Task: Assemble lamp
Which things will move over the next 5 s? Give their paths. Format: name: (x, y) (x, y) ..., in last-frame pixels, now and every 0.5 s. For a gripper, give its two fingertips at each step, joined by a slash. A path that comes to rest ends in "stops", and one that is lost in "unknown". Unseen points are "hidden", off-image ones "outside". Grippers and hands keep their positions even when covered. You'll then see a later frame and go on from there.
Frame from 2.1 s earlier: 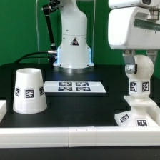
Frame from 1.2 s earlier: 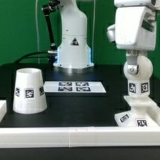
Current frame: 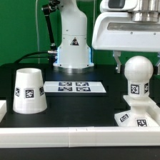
white lamp bulb: (139, 77) (138, 78) (138, 78) (136, 78) (135, 78) (133, 78) (132, 78) (133, 78) (135, 79) (138, 79) (138, 79)
white lamp base: (138, 114) (136, 115) (134, 116) (134, 116) (132, 116) (130, 115) (130, 115) (130, 115) (133, 116) (135, 116) (137, 116)
gripper: (124, 73)/(152, 74) (125, 72)/(153, 74) (126, 72)/(155, 74) (123, 73)/(157, 74) (116, 74)/(148, 73) (120, 76)/(142, 73) (128, 76)/(136, 73) (129, 78)/(130, 74) (124, 77)/(131, 74) (126, 76)/(145, 76) (123, 76)/(149, 77)

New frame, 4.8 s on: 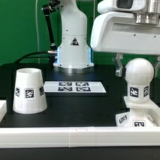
white lamp base: (137, 116) (137, 116) (140, 115) (140, 115) (140, 115) (138, 115) (137, 116) (136, 116) (134, 116) stops
gripper: (124, 76)/(149, 77) (122, 75)/(150, 77) (125, 74)/(152, 77) (132, 74)/(152, 77) (140, 73)/(152, 78) (135, 74)/(159, 77) (125, 77)/(158, 76) (125, 77)/(157, 76) (124, 78)/(149, 75) (131, 79)/(145, 75) (136, 80)/(134, 76)

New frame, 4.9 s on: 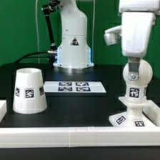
white lamp bulb: (137, 80) (137, 80) (144, 81) (145, 82) (144, 82) (144, 82) (144, 82) (144, 82) (144, 81) (143, 81) (142, 81)
white lamp base: (134, 116) (134, 116) (139, 117) (140, 117) (140, 117) (140, 117) (140, 117) (140, 117) (140, 117) (138, 117) (137, 118)
gripper: (134, 79)/(136, 75) (136, 80)/(130, 77) (130, 79)/(128, 78) (126, 79)/(126, 79) (122, 80)/(122, 79) (130, 79)/(125, 74) (139, 79)/(134, 75) (147, 82)/(141, 77) (143, 82)/(139, 77) (140, 81)/(141, 78) (132, 80)/(148, 79)

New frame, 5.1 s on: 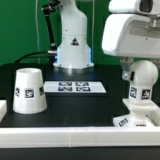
white lamp bulb: (142, 81) (144, 82) (144, 82) (144, 82) (144, 81) (145, 80) (143, 81) (140, 81) (139, 81) stops
white lamp base: (137, 118) (139, 118) (139, 118) (140, 118) (141, 117) (141, 116) (139, 116) (136, 116) (134, 116) stops
gripper: (131, 80)/(149, 79) (131, 79)/(155, 80) (131, 78)/(159, 81) (131, 79)/(159, 82) (133, 78)/(159, 82) (140, 79)/(157, 82) (148, 78)/(157, 81) (150, 78)/(159, 82) (143, 76)/outside (141, 75)/outside (132, 73)/outside

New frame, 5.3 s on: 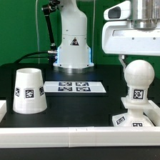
white lamp bulb: (139, 81) (132, 82) (126, 82) stops
white lamp base: (134, 116) (128, 118) (122, 118) stops
gripper: (131, 73)/outside (104, 73)/(136, 74) (87, 75)/(117, 74) (70, 74)/(100, 74) (41, 64)/(71, 64) (37, 64)/(66, 63) (30, 66)/(58, 66) (28, 73)/(56, 73) (31, 78)/(54, 78) (41, 78)/(45, 78) (42, 78)/(44, 78)

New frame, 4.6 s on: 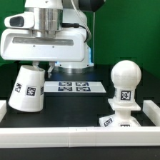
white lamp bulb: (126, 82) (126, 82) (126, 82) (126, 82) (126, 82) (126, 82) (126, 82) (126, 82) (123, 81) (122, 81) (122, 81)
white lamp base: (122, 118) (122, 118) (122, 118) (122, 118) (122, 118) (122, 118) (122, 118) (122, 117) (121, 117) (119, 117) (118, 116)
white conical lampshade: (29, 90) (33, 90) (49, 84) (61, 73) (82, 50) (113, 30) (131, 54) (129, 69) (123, 78) (122, 83) (121, 86)
gripper: (42, 78)/(44, 78) (43, 78)/(45, 78) (66, 68)/(68, 68) (76, 55)/(78, 55) (95, 34)/(97, 34) (130, 12)/(132, 11) (148, 33)/(151, 33) (145, 55)/(148, 55) (138, 61)/(143, 61) (113, 55)/(145, 53) (114, 47)/(149, 48)

